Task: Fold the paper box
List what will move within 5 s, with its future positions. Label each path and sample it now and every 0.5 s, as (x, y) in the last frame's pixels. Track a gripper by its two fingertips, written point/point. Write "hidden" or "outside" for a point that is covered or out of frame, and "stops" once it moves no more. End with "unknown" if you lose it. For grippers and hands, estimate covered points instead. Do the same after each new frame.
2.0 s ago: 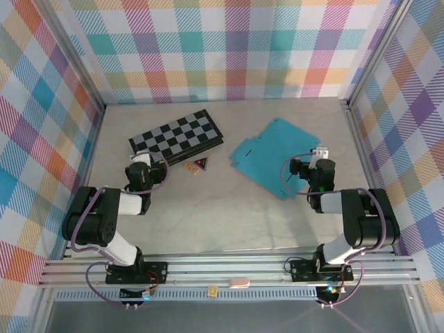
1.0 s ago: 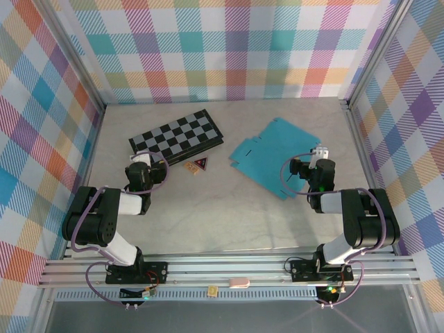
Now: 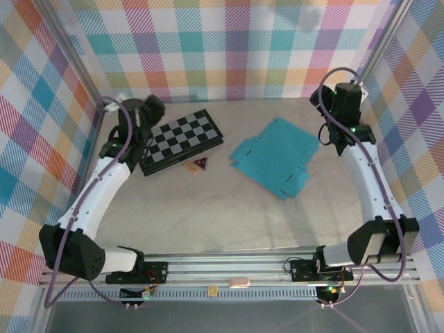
teal and white paper box: (276, 157) (276, 157) (274, 151) (272, 143) (270, 135) (270, 129) (270, 122) (271, 116) (267, 114) (269, 125) (276, 125)
robot's left gripper: (142, 119)/(157, 103) (233, 178)/(242, 169) (242, 174)/(248, 166) (247, 167)/(247, 167) (244, 148)/(244, 148) (245, 147)/(245, 146) (245, 145)/(245, 145) (228, 133)/(236, 120) (212, 134)/(227, 137) (226, 125)/(239, 134) (238, 127)/(244, 132)
robot's right gripper: (320, 94)/(338, 110) (284, 144)/(296, 156) (282, 148)/(293, 160) (279, 157)/(290, 167) (282, 144)/(289, 157) (268, 149)/(270, 163) (267, 148)/(267, 148) (282, 118)/(282, 118) (285, 111)/(285, 111) (286, 120)/(286, 120) (289, 119)/(289, 119)

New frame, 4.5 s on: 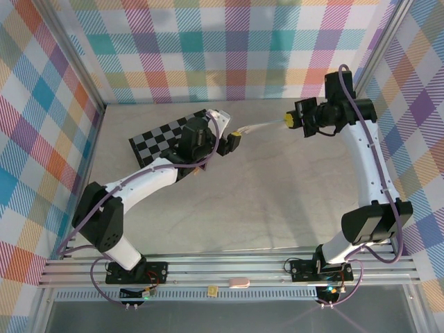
teal and white paper box: (269, 125) (276, 125) (283, 125) (281, 135) (267, 160) (262, 169) (260, 169) (260, 171) (262, 176) (263, 178) (265, 175)
robot's left gripper: (226, 125)/(239, 134) (237, 126)/(244, 132) (249, 121)/(249, 121) (238, 140)/(238, 140) (223, 167)/(224, 167) (226, 163)/(226, 163) (225, 163)/(225, 163) (225, 165)/(225, 166) (225, 166)/(225, 166) (225, 168)/(225, 168) (218, 149)/(228, 147)
robot's right gripper: (286, 120)/(286, 120) (289, 119)/(289, 119) (299, 92)/(300, 112) (308, 82)/(309, 102) (264, 124)/(269, 138) (251, 129)/(256, 140) (252, 131)/(254, 135) (253, 135)/(255, 139) (255, 139)/(256, 140) (257, 143)/(257, 143) (265, 131)/(265, 131)

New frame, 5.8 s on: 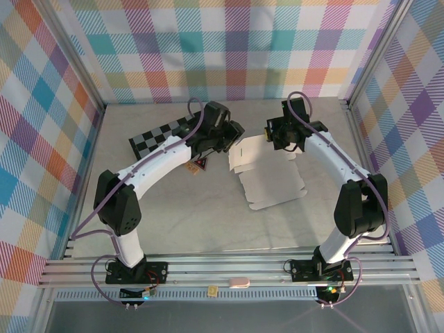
teal and white paper box: (268, 170) (268, 171) (268, 169) (273, 169) (271, 159) (272, 159) (272, 158) (272, 160) (270, 165) (268, 170) (269, 181)
robot's left gripper: (234, 141)/(241, 133) (241, 145)/(248, 137) (248, 137)/(251, 133) (213, 144)/(215, 141) (228, 164)/(229, 160) (236, 157)/(237, 153) (241, 156)/(243, 151) (240, 159)/(245, 154) (221, 163)/(229, 160) (214, 164)/(224, 164) (219, 164)/(224, 164)
robot's right gripper: (266, 134)/(266, 134) (266, 135)/(266, 135) (269, 135)/(269, 135) (279, 135)/(279, 135) (284, 125)/(284, 125) (283, 126)/(283, 126) (282, 126)/(282, 126) (282, 126)/(282, 126) (273, 125)/(273, 125) (263, 132)/(263, 132) (259, 145)/(259, 145)

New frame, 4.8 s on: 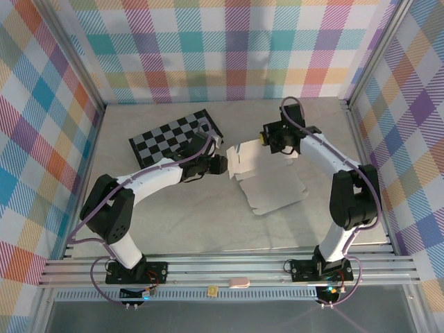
teal and white paper box: (267, 173) (266, 174) (266, 170) (266, 169) (265, 168) (264, 167) (264, 166) stops
robot's left gripper: (218, 164)/(225, 164) (215, 171)/(220, 171) (227, 171)/(234, 172) (230, 168)/(238, 170) (227, 171)/(235, 174) (227, 172)/(234, 174) (230, 170)/(235, 172) (231, 167)/(236, 168) (232, 163)/(235, 163) (235, 159)/(235, 159) (232, 156)/(235, 157)
robot's right gripper: (260, 138)/(260, 138) (257, 140)/(257, 140) (255, 138)/(255, 138) (255, 139)/(255, 139) (252, 144)/(252, 144) (252, 145)/(252, 145) (251, 144)/(251, 144) (250, 143)/(250, 143) (252, 142)/(252, 142) stops

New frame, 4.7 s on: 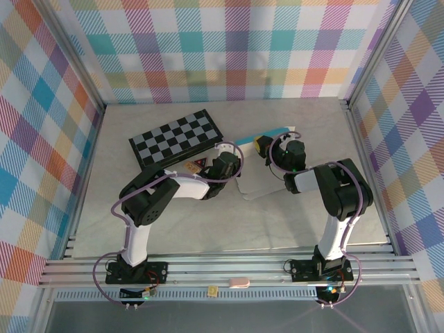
teal and white paper box: (265, 162) (263, 163) (261, 163) (259, 165) (258, 167) (256, 167) (254, 164) (254, 162) (252, 163) (243, 165) (239, 169)
robot's left gripper: (234, 157)/(234, 157) (231, 156)/(237, 156) (231, 153)/(231, 153) (230, 151)/(230, 151) (227, 154)/(227, 154) (225, 154)/(225, 154) (224, 151)/(227, 151) (224, 148)/(229, 148) (224, 148)/(224, 148) (213, 155)/(213, 155) (207, 160)/(208, 160)
robot's right gripper: (254, 140)/(254, 140) (254, 140)/(254, 140) (253, 140)/(253, 140) (253, 138)/(253, 138) (250, 139)/(250, 139) (249, 139)/(249, 139) (248, 139)/(248, 139) (248, 138)/(248, 138) (247, 138)/(247, 138) (251, 137)/(254, 148) (266, 130)/(270, 140)

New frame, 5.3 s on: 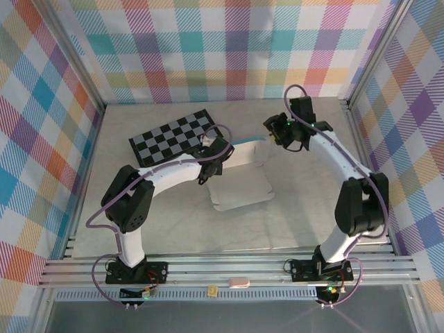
teal and white paper box: (238, 173) (239, 172) (240, 172) (244, 165) (248, 157) (250, 153) (251, 152) (251, 152) (251, 152) (248, 135) (239, 125)
robot's left gripper: (207, 164)/(208, 164) (208, 164)/(209, 164) (211, 163)/(211, 163) (212, 164)/(212, 164) (212, 149)/(213, 149) (216, 145)/(216, 145) (216, 146)/(216, 146) (217, 146)/(217, 146) (217, 145)/(218, 145) (216, 134)/(216, 134) (212, 130)/(212, 130)
robot's right gripper: (265, 127)/(270, 134) (260, 134)/(265, 140) (258, 136)/(261, 141) (258, 136)/(259, 139) (284, 124)/(289, 134) (277, 145)/(284, 152) (276, 138)/(280, 142) (272, 131)/(275, 136) (262, 135)/(265, 140) (271, 94)/(276, 102) (298, 83)/(300, 91)

